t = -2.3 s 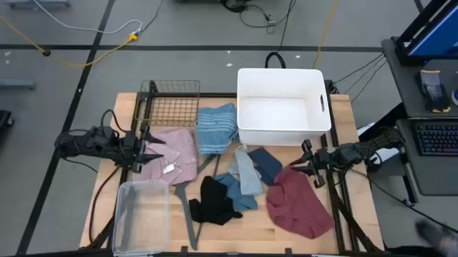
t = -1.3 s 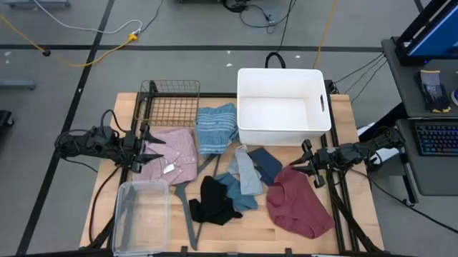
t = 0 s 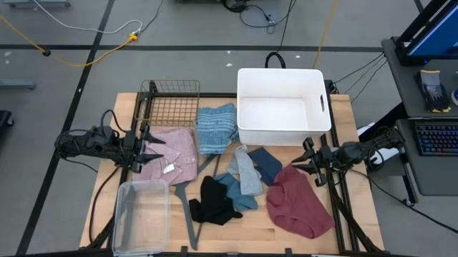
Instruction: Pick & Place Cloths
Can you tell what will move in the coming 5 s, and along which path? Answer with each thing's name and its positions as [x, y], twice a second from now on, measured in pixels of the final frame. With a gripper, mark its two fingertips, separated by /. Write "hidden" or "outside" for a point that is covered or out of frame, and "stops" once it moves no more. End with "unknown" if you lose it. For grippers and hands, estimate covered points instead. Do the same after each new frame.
robot's left gripper: [167, 144]/[164, 156] [167, 144]/[164, 156] [164, 137]/[164, 150] [156, 126]/[155, 139] [162, 130]/[160, 142] [178, 143]/[178, 152] [181, 139]/[181, 148] [180, 135]/[181, 144] stops
robot's right gripper: [292, 167]/[291, 164] [294, 157]/[293, 154] [296, 149]/[295, 146] [296, 148]/[295, 146] [297, 151]/[296, 148] [297, 150]/[296, 148] [297, 150]/[296, 148] [301, 153]/[300, 151] [294, 172]/[291, 169] [290, 189]/[288, 186] [303, 194]/[300, 188]

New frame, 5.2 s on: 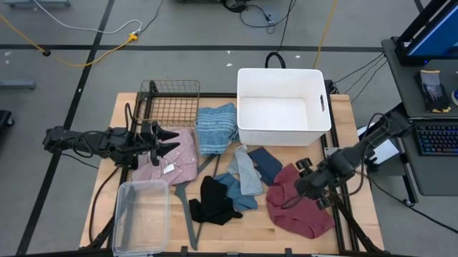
maroon underwear: [298, 203] [298, 203] [298, 203] [298, 203] [300, 208] [298, 213] [280, 202] [248, 179] [233, 163] [230, 155] [232, 145]
robot's left gripper: [180, 135]/[181, 144] [180, 135]/[181, 144] [180, 135]/[181, 144] [180, 135]/[181, 144] [180, 135]/[181, 144] [177, 127]/[177, 135] [173, 117]/[174, 123] [179, 119]/[178, 127] [198, 124]/[197, 136] [220, 136]/[220, 151] [228, 144]/[230, 159]
robot's right gripper: [307, 195]/[303, 186] [305, 194]/[298, 183] [302, 188]/[297, 177] [300, 191]/[296, 180] [301, 191]/[301, 189] [304, 204]/[303, 204] [290, 198]/[290, 198] [264, 176]/[264, 176] [244, 159]/[244, 159] [240, 146]/[240, 146] [241, 137]/[241, 137]

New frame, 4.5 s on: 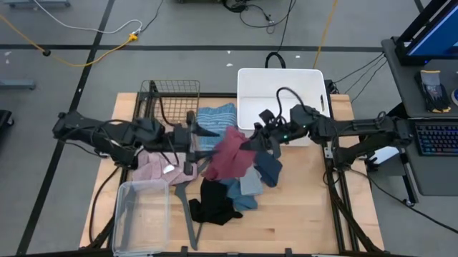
maroon underwear: [230, 155] [232, 145] [233, 142] [231, 141] [232, 136] [233, 138] [224, 132] [209, 120] [193, 109] [182, 99] [172, 92]
robot's left gripper: [220, 136]/[220, 151] [228, 144]/[230, 159] [231, 137]/[234, 151] [233, 137]/[236, 149] [233, 129]/[236, 140] [236, 130]/[238, 138] [228, 131]/[228, 132] [207, 129]/[208, 130] [187, 95]/[188, 96] [178, 85]/[179, 86] [165, 80]/[166, 80]
robot's right gripper: [240, 146]/[240, 146] [241, 137]/[241, 137] [241, 137]/[240, 137] [234, 141]/[234, 141] [234, 143]/[234, 143] [234, 144]/[234, 144] [235, 145]/[234, 145] [240, 150]/[237, 149] [254, 162]/[253, 162] [258, 162]/[258, 162] [259, 165]/[258, 165]

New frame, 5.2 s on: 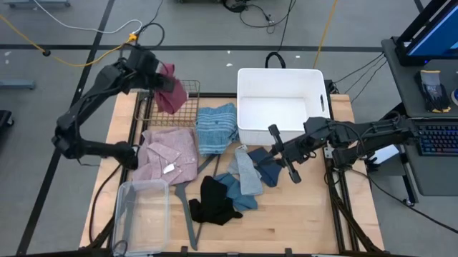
maroon underwear: [168, 90] [157, 93] [160, 94] [162, 99] [164, 105] [164, 109] stops
robot's left gripper: [164, 80]/[165, 80] [153, 84]/[154, 85] [156, 87]/[157, 87] [157, 93]/[158, 93] [159, 99]/[159, 99] [159, 104]/[160, 104] [157, 104]/[161, 105] [154, 106]/[162, 106] [155, 101]/[161, 101] [182, 110]/[182, 110] [202, 147]/[202, 147]
robot's right gripper: [258, 165]/[258, 165] [258, 165]/[258, 165] [258, 165]/[258, 165] [258, 165]/[258, 165] [258, 165]/[258, 165] [258, 165]/[258, 165] [258, 165]/[258, 165] [258, 165]/[258, 165] [259, 165]/[259, 165] [259, 165]/[259, 165] [278, 159]/[278, 159]

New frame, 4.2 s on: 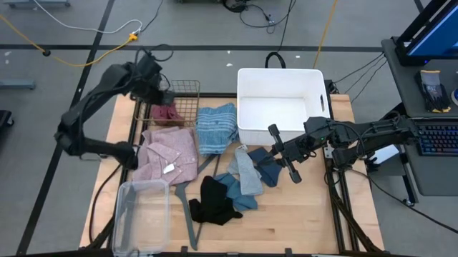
robot's left gripper: [163, 103]/[166, 103] [190, 123]/[191, 123] [207, 164]/[207, 164] [215, 191]/[215, 191] [204, 212]/[204, 212] [200, 214]/[201, 216] [199, 211]/[203, 221] [198, 211]/[204, 222] [198, 210]/[203, 222] [200, 206]/[205, 217] [195, 207]/[198, 211]
robot's right gripper: [259, 165]/[259, 165] [265, 162]/[265, 162] [286, 158]/[286, 158] [303, 154]/[303, 154] [303, 154]/[303, 154] [303, 154]/[303, 154] [304, 150]/[304, 150] [287, 160]/[287, 160] [293, 158]/[293, 158] [298, 156]/[298, 156] [298, 156]/[298, 156]

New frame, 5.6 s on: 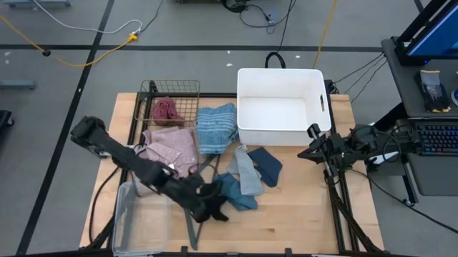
black underwear: [210, 202] [220, 172] [210, 133] [195, 99] [192, 86] [186, 82] [168, 74] [160, 66] [170, 79] [175, 89] [170, 89]
robot's left gripper: [204, 204]/[204, 204] [211, 173]/[211, 173] [196, 137]/[196, 137] [185, 101]/[185, 101] [186, 87]/[186, 87] [187, 81]/[187, 81] [173, 70]/[173, 70] [168, 56]/[168, 56] [178, 69]/[178, 69] [181, 78]/[181, 78] [174, 80]/[174, 80]

